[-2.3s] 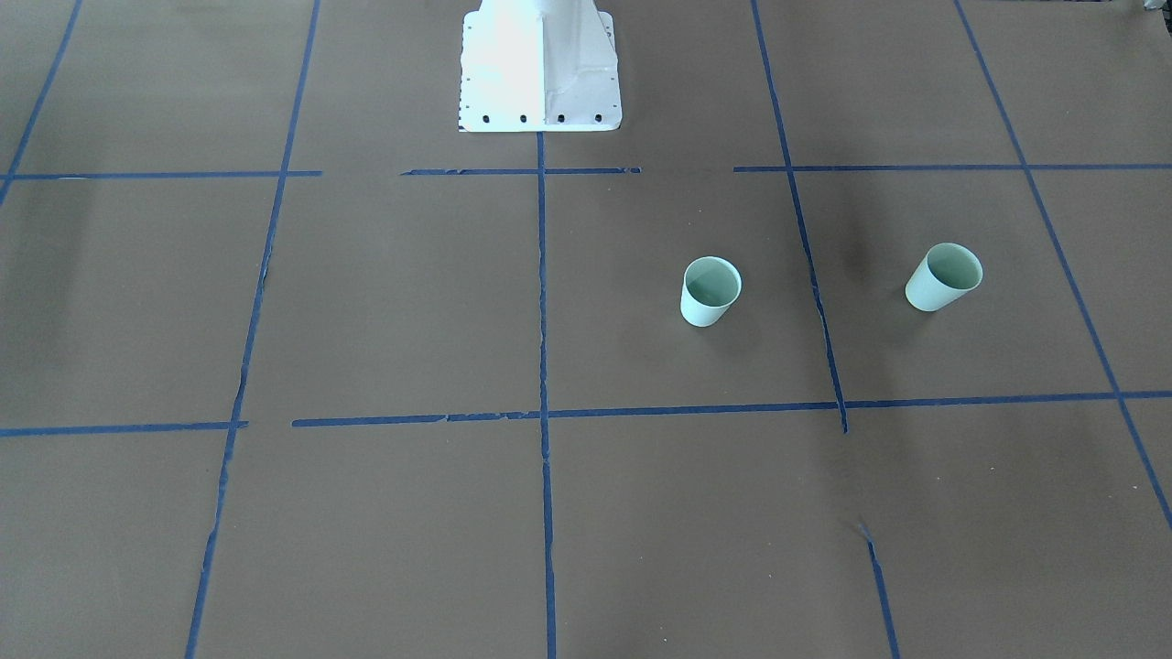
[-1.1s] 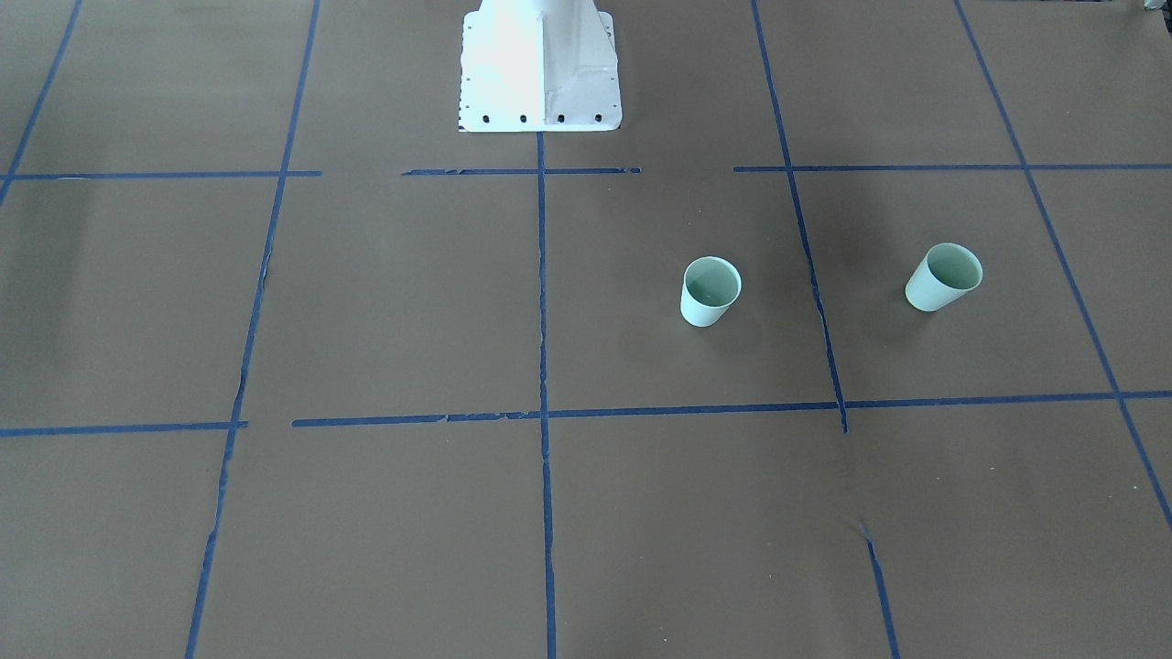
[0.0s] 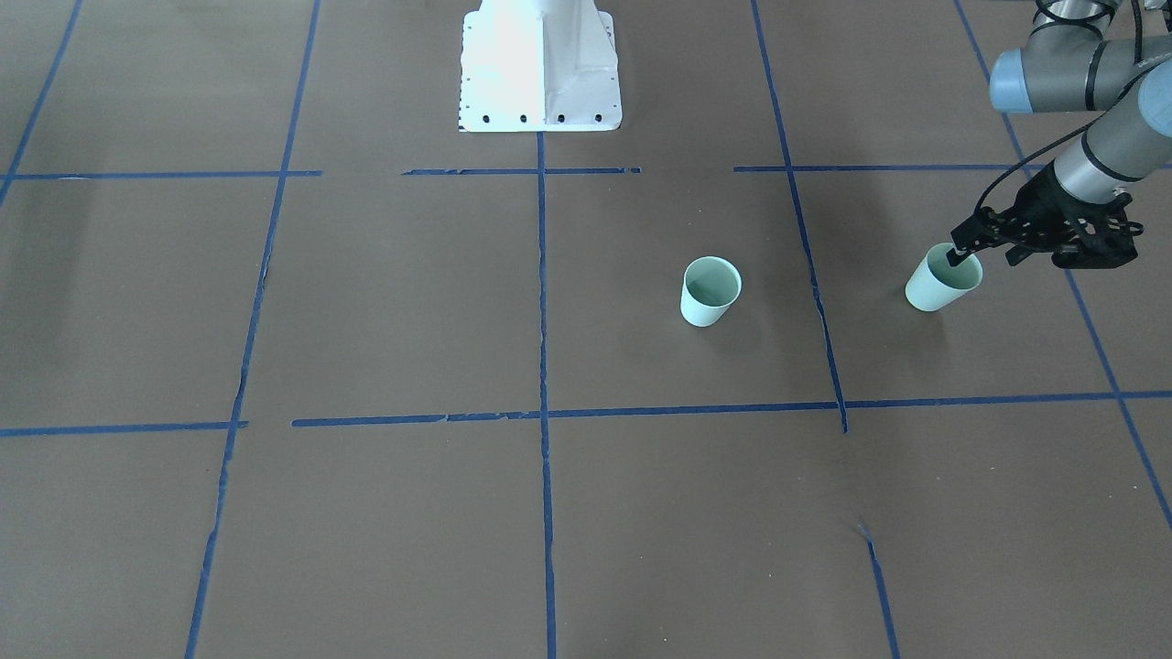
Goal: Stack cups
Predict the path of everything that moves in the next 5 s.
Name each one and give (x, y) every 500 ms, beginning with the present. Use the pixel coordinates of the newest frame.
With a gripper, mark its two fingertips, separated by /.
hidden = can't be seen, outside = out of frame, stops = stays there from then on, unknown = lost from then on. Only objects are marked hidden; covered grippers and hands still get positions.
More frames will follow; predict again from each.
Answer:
mint green cup: (943, 276) (942, 276) (942, 275) (924, 268) (873, 246) (822, 225) (762, 222) (742, 240) (731, 258) stops
robot's left gripper: (1004, 264)/(950, 263) (1000, 269)/(945, 269) (977, 276)/(950, 276) (961, 268)/(959, 268) (992, 221)/(990, 221) (917, 208)/(915, 208) (783, 219)/(781, 219) (761, 245)/(759, 246) (755, 254)/(753, 254) (751, 257)/(749, 257) (751, 262)/(749, 263)

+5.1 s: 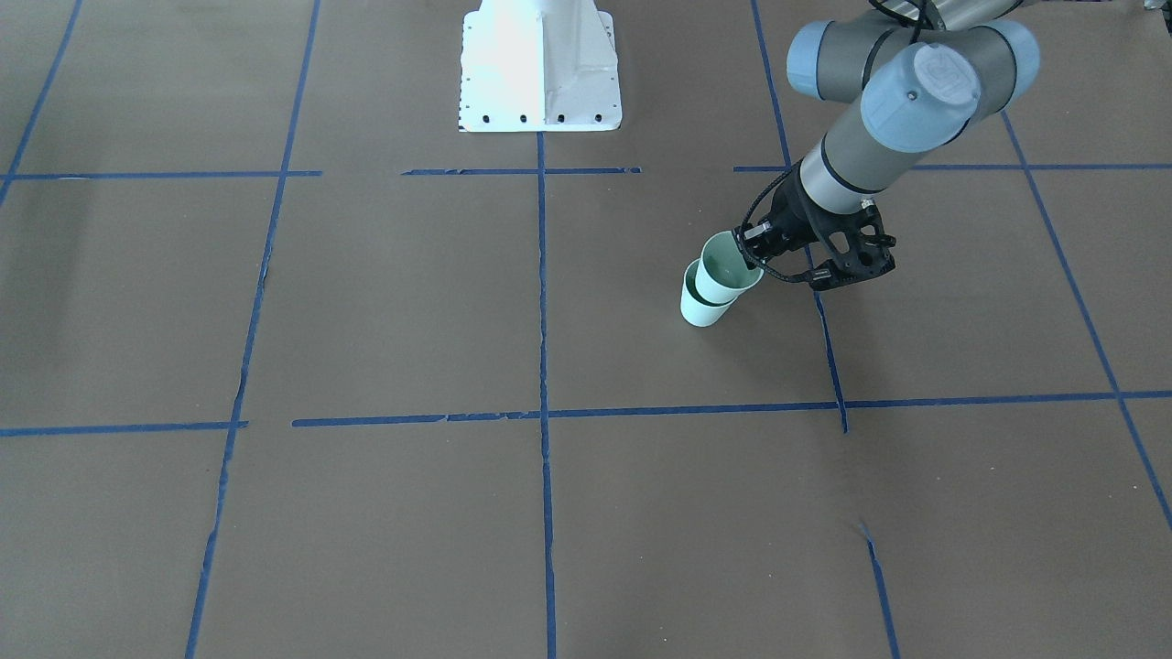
robot's left gripper: (751, 263)/(749, 263) (774, 255)/(729, 263) (838, 264)/(774, 270) (1037, 305)/(961, 300) outside outside outside stops

